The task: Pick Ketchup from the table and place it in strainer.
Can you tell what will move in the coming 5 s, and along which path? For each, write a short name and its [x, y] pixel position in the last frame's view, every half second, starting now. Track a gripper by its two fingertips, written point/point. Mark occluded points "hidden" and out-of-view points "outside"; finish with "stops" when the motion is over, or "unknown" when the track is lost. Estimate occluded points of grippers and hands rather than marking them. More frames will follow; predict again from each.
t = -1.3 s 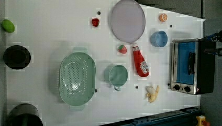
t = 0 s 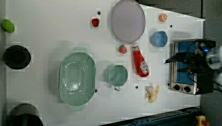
red ketchup bottle: [140, 62] [140, 62] [140, 62] [140, 62] [142, 61] [154, 58] [164, 60] [168, 62] [141, 64] [112, 71] [84, 77]
black robot gripper: [177, 71]/[165, 62] [156, 64]/[155, 63] [150, 65]/[147, 65] [144, 69]/[138, 69] [144, 70]/[136, 70] [154, 68]/[147, 68] [164, 73]/[156, 72] [167, 77]/[158, 75] [140, 80]/[131, 77] [110, 85]/[101, 83] [82, 89]/[74, 88]

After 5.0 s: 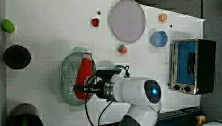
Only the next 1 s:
red ketchup bottle: [85, 77] [75, 79] [75, 79]
black robot gripper: [82, 89]/[74, 88] [81, 88]/[72, 88] [98, 74]/[92, 72]

